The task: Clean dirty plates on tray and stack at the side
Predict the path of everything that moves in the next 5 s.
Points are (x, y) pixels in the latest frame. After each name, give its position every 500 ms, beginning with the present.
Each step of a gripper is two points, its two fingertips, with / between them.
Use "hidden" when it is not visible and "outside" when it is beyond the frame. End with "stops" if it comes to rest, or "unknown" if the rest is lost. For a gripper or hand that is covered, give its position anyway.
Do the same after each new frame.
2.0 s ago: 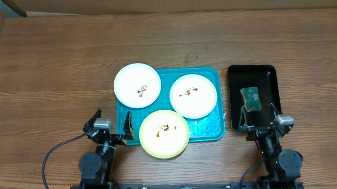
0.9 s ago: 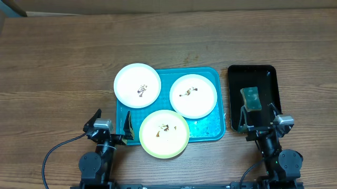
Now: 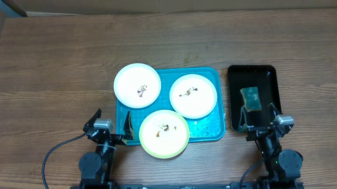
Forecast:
robot's left gripper: (101, 110)/(128, 112) (105, 110)/(132, 113) (105, 110)/(132, 113) (105, 110)/(132, 113) (105, 110)/(132, 113) (105, 110)/(132, 113) (106, 118)/(133, 120) (96, 120)/(125, 119) (94, 131)/(124, 126) (107, 131)/(132, 124) (121, 132)/(143, 128)
robot's right gripper: (243, 107)/(270, 105) (243, 107)/(270, 105) (243, 107)/(270, 105) (243, 107)/(270, 105) (243, 107)/(270, 105) (243, 107)/(269, 106) (247, 112)/(272, 112) (245, 103)/(271, 108) (244, 107)/(272, 113) (244, 102)/(272, 107) (242, 100)/(270, 105)

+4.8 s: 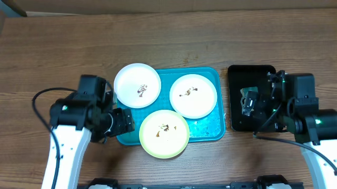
robot's left gripper: (111, 132)/(134, 125) (128, 137)/(148, 134) (135, 139)/(147, 137) (141, 139)/(141, 139) stops
robot's right gripper: (243, 101)/(271, 107) (242, 99)/(269, 104) (241, 98)/(269, 103) (241, 98)/(269, 103) (239, 95)/(262, 98) (245, 91)/(265, 93) (244, 100)/(262, 101) (251, 100)/(256, 101) (249, 102)/(252, 102) (251, 92)/(252, 92) (253, 91)/(254, 91)

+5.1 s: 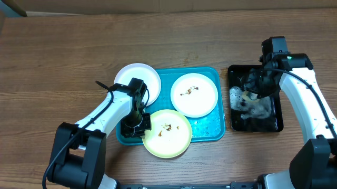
yellow-green plate: (167, 133) (167, 133) (170, 130) (170, 130) (170, 130) (170, 129) (171, 129) (173, 132) (170, 130) (164, 127) (147, 122)
green and yellow sponge: (252, 93) (221, 96) (173, 113) (165, 127) (161, 130) (165, 133) (171, 130) (183, 128) (188, 120) (208, 111) (244, 102)
robot's left gripper: (143, 138)/(143, 138) (143, 138)/(143, 138) (146, 135)/(146, 135) (146, 135)/(146, 135) (146, 135)/(146, 135) (146, 135)/(146, 135) (147, 134)/(147, 134) (149, 135)/(149, 135) (146, 135)/(146, 135) (140, 130)/(140, 130) (124, 125)/(124, 125)
robot's right gripper: (252, 90)/(253, 90) (220, 97)/(220, 97) (175, 113)/(175, 113) (161, 128)/(162, 128) (159, 128)/(159, 128) (162, 133)/(162, 133) (171, 126)/(171, 126) (185, 126)/(185, 126) (189, 121)/(190, 121) (209, 105)/(209, 105) (252, 96)/(253, 96)

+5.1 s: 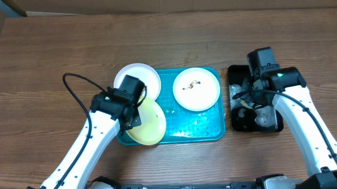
yellow-green plate: (144, 121) (141, 115) (141, 131) (142, 135) (143, 135) (143, 135) (142, 135) (141, 136) (141, 136) (142, 135) (145, 131)
robot's left gripper: (122, 123)/(123, 123) (130, 110)/(130, 110) (143, 93)/(143, 93) (142, 109)/(148, 110) (117, 134)/(138, 126) (115, 147)/(134, 138) (122, 151)/(135, 144) (130, 149)/(130, 149) (120, 145)/(133, 137) (117, 157)/(133, 147) (129, 147)/(130, 146)

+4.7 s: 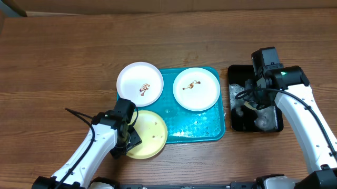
yellow-green plate: (143, 134) (147, 128) (151, 122) (155, 120) (158, 117) (161, 119) (162, 123) (162, 124) (162, 124) (163, 124) (158, 125)
green and yellow sponge: (252, 102) (249, 102) (247, 101) (229, 101) (211, 101) (190, 109) (173, 121) (171, 124) (176, 122) (181, 122) (198, 115)
robot's left gripper: (121, 152)/(134, 144) (130, 146)/(131, 146) (128, 132)/(129, 132) (129, 120)/(129, 120) (136, 120)/(136, 120) (138, 126)/(138, 126) (139, 129)/(139, 129) (139, 130)/(139, 130) (139, 132)/(139, 132) stops
robot's right gripper: (257, 98)/(257, 98) (257, 98)/(257, 98) (250, 97)/(250, 97) (249, 97)/(250, 97) (222, 95)/(222, 95) (188, 115)/(188, 115) (168, 123)/(168, 123) (167, 127)/(167, 127) (178, 124)/(178, 124) (183, 122)/(183, 122) (193, 110)/(193, 110)

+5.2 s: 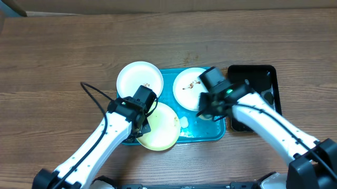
yellow-green plate: (156, 126) (144, 101) (152, 93) (155, 96) (154, 94) (156, 97) (154, 98) (133, 87) (94, 87) (83, 94) (81, 100)
green and yellow sponge: (206, 111) (240, 108) (243, 109) stops
robot's left gripper: (132, 133)/(133, 132) (119, 106)/(119, 106) (131, 96)/(132, 96) (142, 90)/(142, 90) (141, 89)/(141, 89) (145, 96)/(145, 96) (133, 106)/(133, 106) (104, 96)/(104, 96) (72, 102)/(72, 102) (62, 112)/(62, 112) (61, 114)/(69, 101)
robot's right gripper: (209, 108)/(209, 108) (241, 105)/(241, 105) (245, 105)/(245, 105) stops

